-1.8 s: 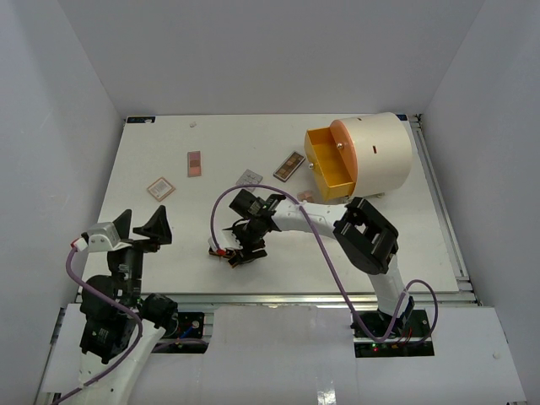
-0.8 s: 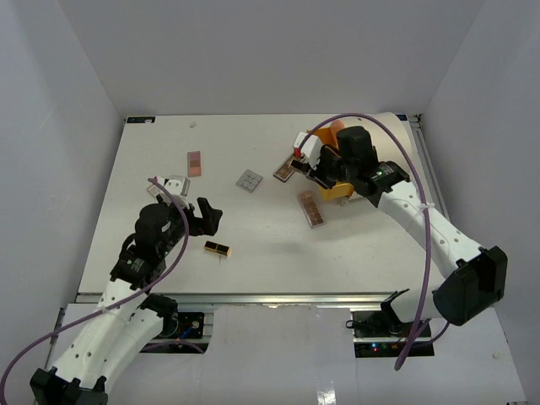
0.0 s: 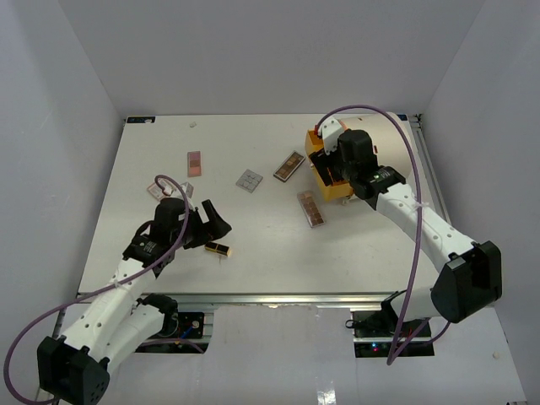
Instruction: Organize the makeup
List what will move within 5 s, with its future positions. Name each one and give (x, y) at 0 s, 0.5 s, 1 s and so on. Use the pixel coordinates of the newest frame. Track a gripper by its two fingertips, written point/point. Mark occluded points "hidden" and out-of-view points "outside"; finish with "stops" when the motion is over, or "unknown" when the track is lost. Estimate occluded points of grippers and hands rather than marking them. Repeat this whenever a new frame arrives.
black and gold lipstick: (218, 248) (218, 248) (219, 247) (222, 243) (253, 201) (306, 164) (328, 150) (332, 155) (334, 153) stops
robot's left gripper: (207, 235)/(230, 227) (210, 255)/(227, 240) (209, 255)/(224, 241) (214, 247)/(219, 242) (236, 214)/(242, 210) (312, 155)/(318, 153) (324, 150)/(330, 147) (324, 148)/(336, 142) (279, 167)/(289, 164) (281, 182)/(289, 178) (300, 174)/(307, 171)
robot's right gripper: (323, 169)/(344, 154) (315, 214)/(328, 185) (326, 230)/(336, 202) (327, 230)/(338, 201) (335, 224)/(348, 196) (344, 217)/(360, 191) (345, 216)/(361, 191) (346, 215)/(363, 190) (352, 205)/(370, 185) (381, 138)/(409, 132) (400, 131)/(426, 136)

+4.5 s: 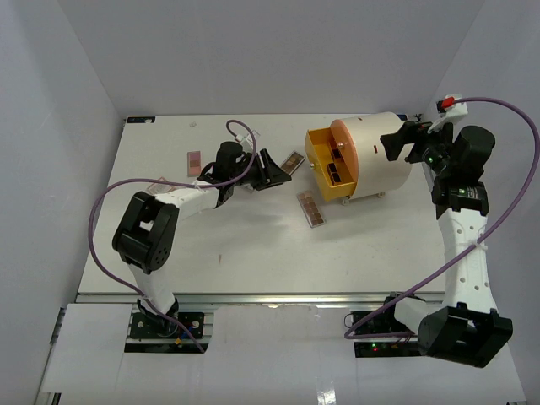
yellow organizer drawer: (330, 164) (330, 164) (333, 164) (341, 165) stops
grey-green organizer drawer: hidden hidden hidden (337, 179) (337, 179) (337, 179) (335, 179) (334, 179) (334, 179) (329, 175) (324, 174)
robot's left gripper: (282, 181)/(290, 177) (301, 174)/(308, 171) (316, 174)/(323, 171) (331, 171)/(339, 168) (333, 171)/(340, 168) (325, 172)/(334, 169) (324, 175)/(332, 172) (324, 180)/(331, 177) (328, 179)/(331, 177) (320, 181)/(323, 179) (305, 186)/(310, 182)
robot's right gripper: (383, 136)/(411, 132) (401, 131)/(427, 135) (392, 137)/(412, 142) (388, 142)/(405, 144) (387, 143)/(405, 144) (387, 145)/(406, 145) (386, 151)/(405, 148) (386, 152)/(405, 148) (387, 153)/(405, 149) (389, 155)/(406, 152) (391, 154)/(408, 152)

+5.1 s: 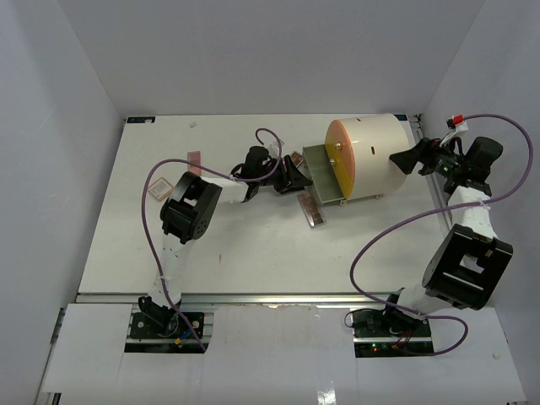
long clear eyeshadow palette: (310, 209) (310, 209) (310, 209) hidden hidden (310, 209) (310, 209) (310, 210) (309, 213) (300, 222) hidden
robot's left gripper: (304, 187)/(311, 183) (293, 173)/(303, 169) (245, 167)/(264, 170) (211, 189)/(236, 195) (204, 194)/(230, 200) stops
robot's right gripper: (391, 155)/(410, 152) (398, 161)/(423, 149) (341, 212)/(354, 185) (306, 244)/(320, 222) (304, 230)/(325, 216) (307, 232)/(329, 221) (303, 227)/(326, 217) (306, 225)/(322, 218) (311, 229)/(324, 220) (308, 238)/(317, 225) (312, 198)/(324, 184)

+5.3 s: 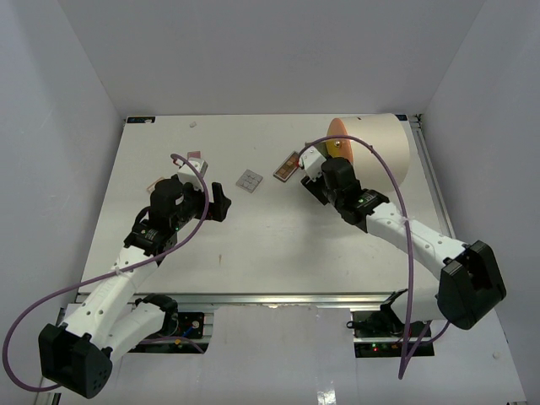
long clear eyeshadow palette: hidden (321, 163) hidden hidden (321, 180) stops
dark brown eyeshadow palette: (289, 166) (289, 166) (289, 166) (289, 166) (289, 166) (289, 166) (289, 166) (289, 166) (280, 168) (292, 161) (311, 159)
robot's left gripper: (204, 194)/(229, 200) (204, 194)/(229, 200) (204, 194)/(230, 200) (210, 196)/(234, 204) (240, 196)/(260, 203) (268, 168)/(289, 175) (275, 163)/(294, 171) (279, 166)/(292, 172) (269, 173)/(283, 178) (284, 159)/(298, 157) (310, 170)/(321, 164)
robot's right gripper: (320, 186)/(333, 173) (322, 181)/(334, 168) (319, 183)/(332, 170) (310, 188)/(329, 167) (326, 220)/(333, 194) (336, 225)/(341, 198) (338, 223)/(345, 196) (339, 222)/(346, 195) stops

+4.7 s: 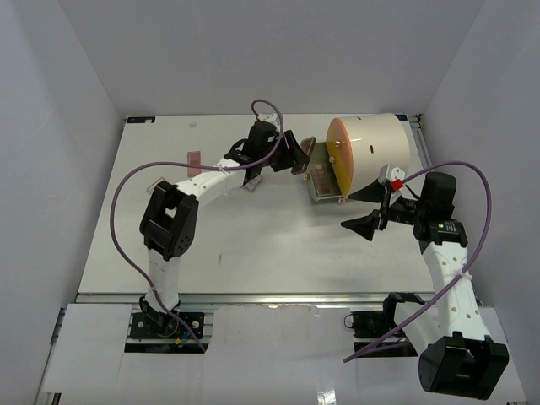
dark brown eyeshadow palette: (304, 156) (316, 161) (321, 170) (323, 173) stops
pink blush palette: (194, 164) (194, 164) (194, 164) (194, 164) (194, 164) hidden hidden (194, 164) (193, 164) (235, 158) (296, 159)
robot's left gripper: (296, 163)/(309, 160) (312, 168)/(323, 162) (313, 169)/(325, 160) (314, 168)/(329, 159) (254, 167)/(276, 167) (189, 182)/(213, 180) (186, 167)/(209, 163) (183, 167)/(203, 163) (187, 168)/(199, 166) (218, 168)/(229, 164) (297, 168)/(306, 164)

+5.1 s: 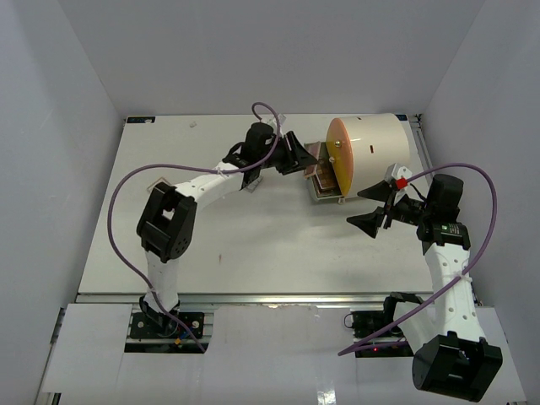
pink blush palette: (312, 159) (324, 163) (323, 169) (318, 177) (318, 177) hidden (318, 177) hidden hidden (318, 177) hidden
robot's left gripper: (307, 166)/(317, 161) (322, 168)/(332, 163) (318, 171)/(333, 164) (301, 168)/(319, 164) (194, 190)/(221, 193) (173, 190)/(202, 192) stops
robot's right gripper: (347, 217)/(357, 193) (347, 217)/(357, 193) (347, 217)/(357, 193) (346, 220)/(356, 195) (293, 220)/(298, 194) (243, 200)/(255, 182) (247, 186)/(260, 168) (246, 188)/(255, 170) (244, 195)/(254, 178) (246, 198)/(256, 182) (275, 187)/(286, 168)

